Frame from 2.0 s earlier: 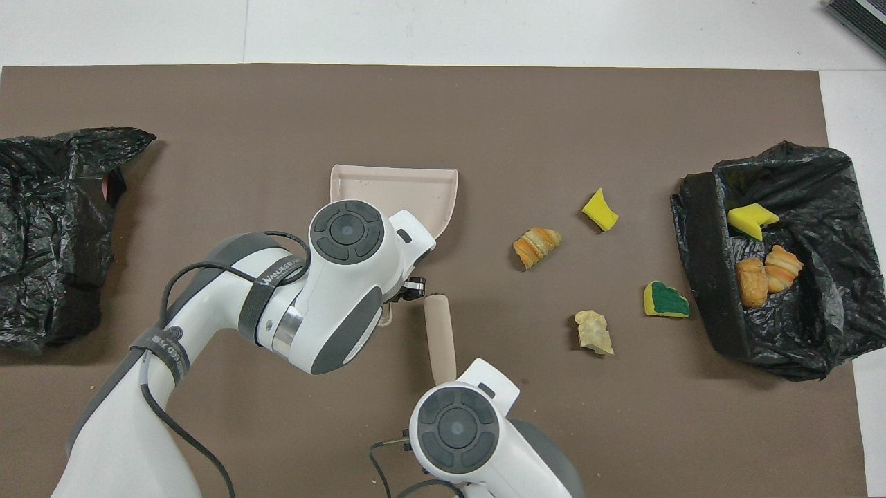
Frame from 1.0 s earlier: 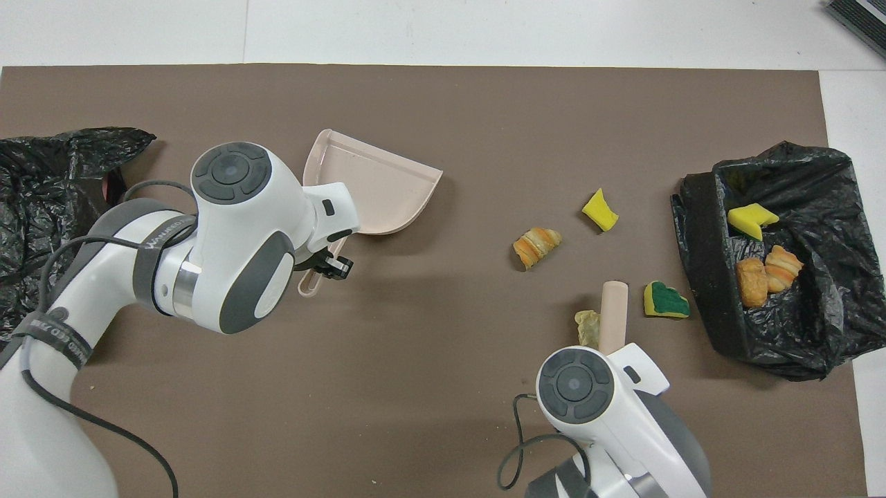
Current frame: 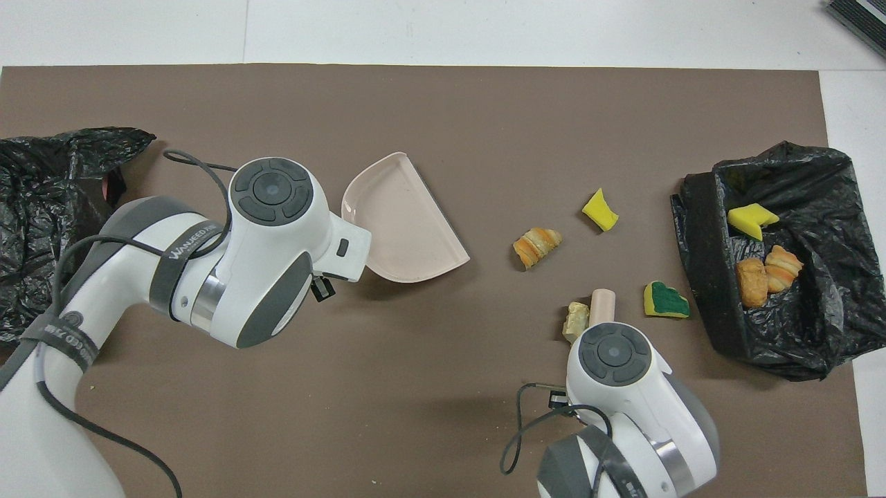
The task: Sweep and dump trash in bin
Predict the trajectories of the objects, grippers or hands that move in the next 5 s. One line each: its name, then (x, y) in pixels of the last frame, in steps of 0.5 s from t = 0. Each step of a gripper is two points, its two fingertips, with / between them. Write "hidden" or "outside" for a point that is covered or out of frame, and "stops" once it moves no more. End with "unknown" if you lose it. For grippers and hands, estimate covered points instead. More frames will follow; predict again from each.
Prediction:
beige dustpan: (390, 227) (418, 268) (429, 284) (433, 281) (431, 272) (431, 270) (429, 271) (429, 271) (434, 268) (439, 266) (442, 267)
beige hand brush: (595, 362) (548, 347) (497, 349) (481, 346) (528, 309) (574, 261) (570, 260) (534, 291) (514, 311) (576, 296) (640, 250)
pale bread chunk: (579, 324) (533, 308) (487, 306) (440, 299) (429, 290) (430, 288) (429, 289) (429, 290) (431, 288) stops
striped croissant piece: (537, 246) (537, 246) (537, 246) (537, 246) (537, 246) (537, 246) (528, 250) (493, 266) (467, 277) stops
robot's left gripper: (315, 274)/(307, 258) (335, 297)/(331, 279) (347, 307)/(344, 289) (352, 300)/(350, 282) (347, 293)/(344, 276) (350, 296)/(345, 279) (346, 306)/(340, 289) (349, 309)/(342, 292) (354, 305)/(347, 288) (360, 298)/(354, 281) (363, 298)/(358, 281)
robot's right gripper: (598, 417)/(583, 414) (547, 398)/(533, 394) (504, 403)/(489, 400) (489, 407)/(474, 409) (551, 360)/(536, 362) (615, 300)/(600, 304) (599, 298)/(585, 302) (567, 336)/(554, 340) (527, 368)/(513, 373) (609, 347)/(593, 349) (659, 298)/(643, 300)

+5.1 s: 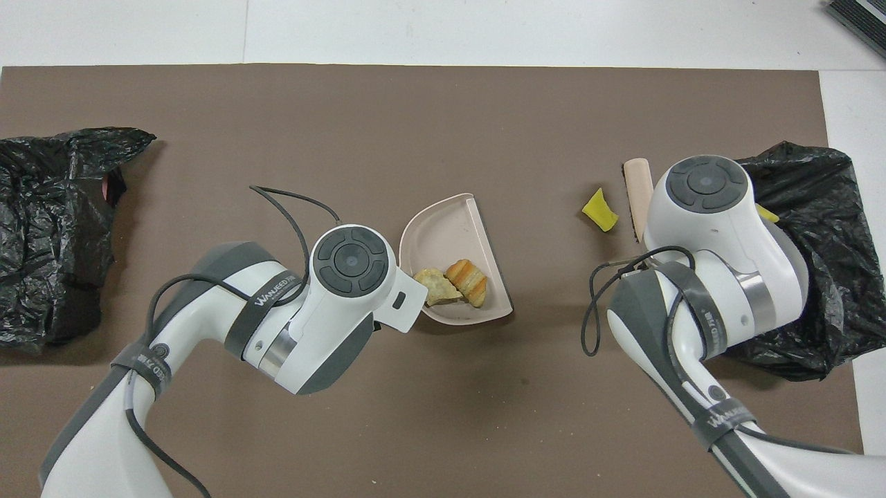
beige hand brush: (649, 238) (634, 243) (518, 287) (563, 294) (662, 295) (694, 304) (704, 308) (692, 319) (634, 325) (552, 313) (503, 310)
yellow sponge piece: (599, 210) (599, 210) (476, 251) (431, 245) stops
green and yellow sponge piece: hidden hidden (666, 300) hidden hidden (666, 300) (666, 300) (654, 302) (607, 296) (531, 272) (479, 270)
robot's right gripper: (670, 285)/(654, 288) (654, 286)/(640, 288) (540, 334)/(527, 337) (572, 338)/(557, 340) (681, 347)/(664, 347) (720, 359)/(703, 360) (735, 364)/(719, 367) (735, 371)/(718, 374) (635, 376)/(620, 375) (547, 365)/(533, 361) (507, 368)/(492, 367)

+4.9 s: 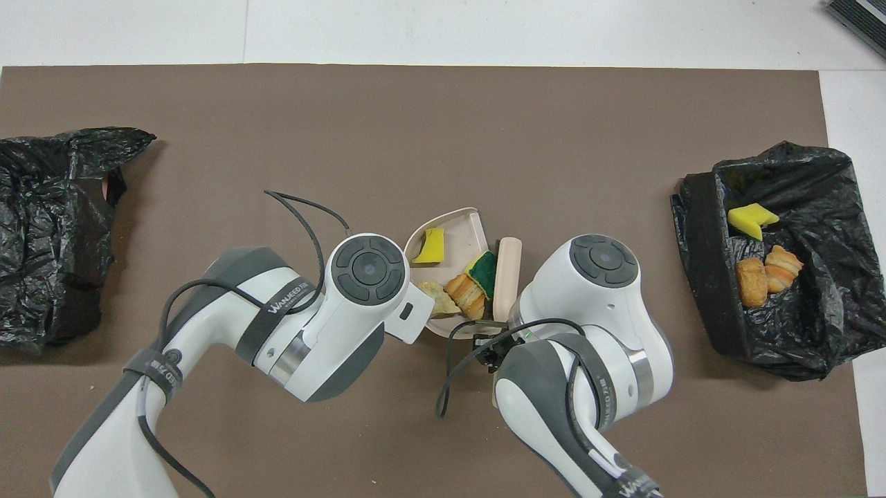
beige dustpan: (447, 278) (440, 268) (426, 247) (422, 239) (409, 224) (352, 196) (240, 193) (111, 228) (10, 255) (0, 245) (0, 237)
beige hand brush: (504, 313) (501, 303) (501, 297) (507, 291) (504, 300) (482, 328) (466, 365) (452, 391) (441, 412) (436, 417) (434, 424)
pale bread chunk: (438, 299) (435, 292) (424, 270) (420, 264) (402, 247) (345, 223) (232, 221) (100, 252) (6, 278) hidden hidden
striped croissant piece: (465, 296) (464, 289) (455, 272) (451, 266) (435, 249) (381, 228) (272, 228) (143, 265) (25, 294) hidden (0, 267)
yellow sponge piece: (431, 246) (431, 239) (417, 217) (411, 212) (395, 193) (342, 164) (237, 158) (119, 188) (16, 210) hidden hidden
green and yellow sponge piece: (480, 273) (474, 262) (465, 248) (446, 231) (430, 215) (378, 189) (270, 186) (142, 221) (24, 247) hidden (3, 232)
robot's left gripper: (364, 308)/(359, 291) (362, 299)/(358, 282) (352, 281)/(347, 264) (348, 277)/(342, 261) (326, 258)/(320, 242) (256, 227)/(252, 209) (134, 210)/(132, 190) outside outside outside outside
robot's right gripper: (509, 368)/(494, 366) (513, 358)/(498, 359) (518, 352)/(503, 354) (528, 350)/(512, 353) (524, 362)/(508, 365) (501, 394)/(485, 396) (470, 443)/(454, 443) (463, 465)/(447, 466) (454, 475)/(439, 475) (450, 481)/(435, 483) (459, 478)/(426, 481)

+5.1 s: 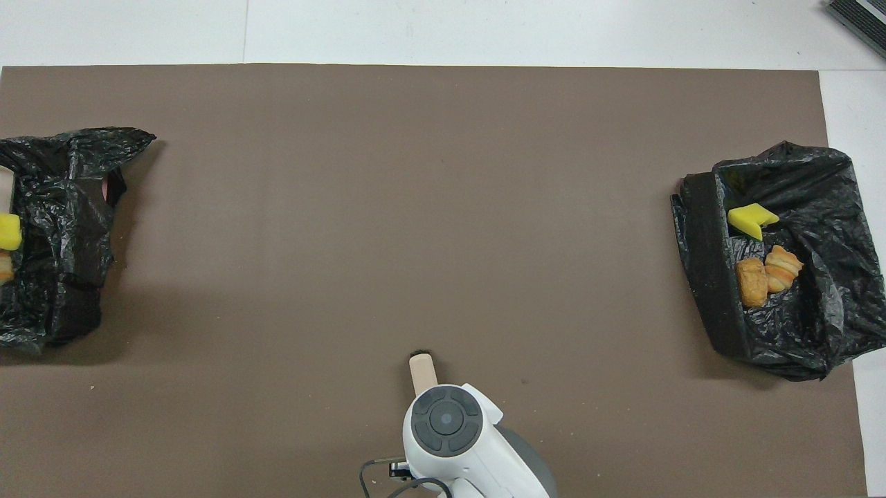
beige dustpan: (0, 235) hidden hidden (11, 208) (98, 193) (195, 186) (277, 193) (353, 201) (403, 210) (419, 216) (422, 219)
striped croissant piece: (0, 267) (27, 266) (39, 266) (39, 266) (39, 266) (39, 266) hidden hidden (39, 266) stops
green and yellow sponge piece: (3, 232) (24, 228) (33, 225) hidden (33, 225) hidden hidden (33, 225) stops
robot's left gripper: outside outside outside outside outside (111, 257)/(94, 242) (233, 284)/(212, 277) (340, 300)/(319, 295) (406, 291)/(387, 289) (429, 290)/(411, 290) (438, 287)/(408, 289)
robot's right gripper: (459, 472)/(423, 474) (499, 395)/(440, 390) (551, 322)/(489, 305) (661, 276)/(589, 265) (744, 251)/(662, 245) (768, 232)/(686, 228) (776, 231)/(697, 224) (781, 227)/(702, 220) (794, 224)/(714, 219) (800, 223)/(720, 217) (802, 223)/(722, 217)

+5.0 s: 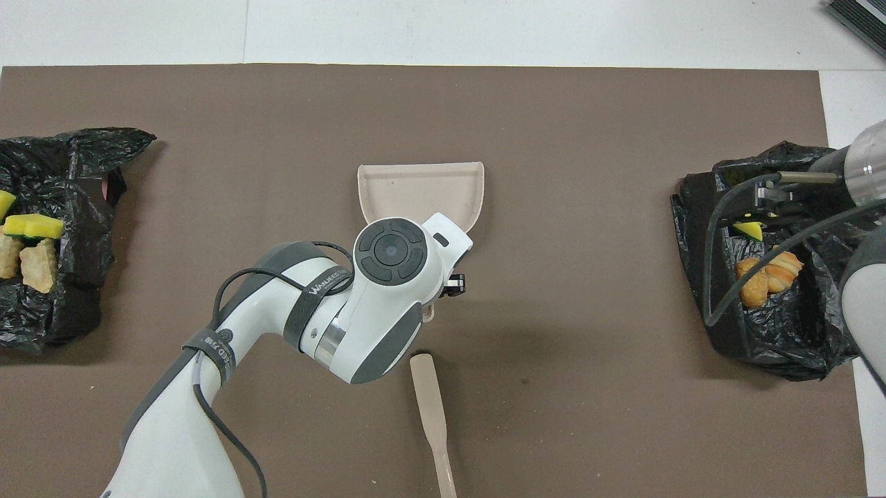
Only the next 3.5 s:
robot's left gripper: (437, 288)/(410, 289) (414, 254)/(361, 262) (311, 201)/(255, 208) (205, 183)/(143, 186) (145, 203)/(77, 201) (118, 225)/(44, 219) (107, 235)/(30, 228) (109, 239)/(31, 232)

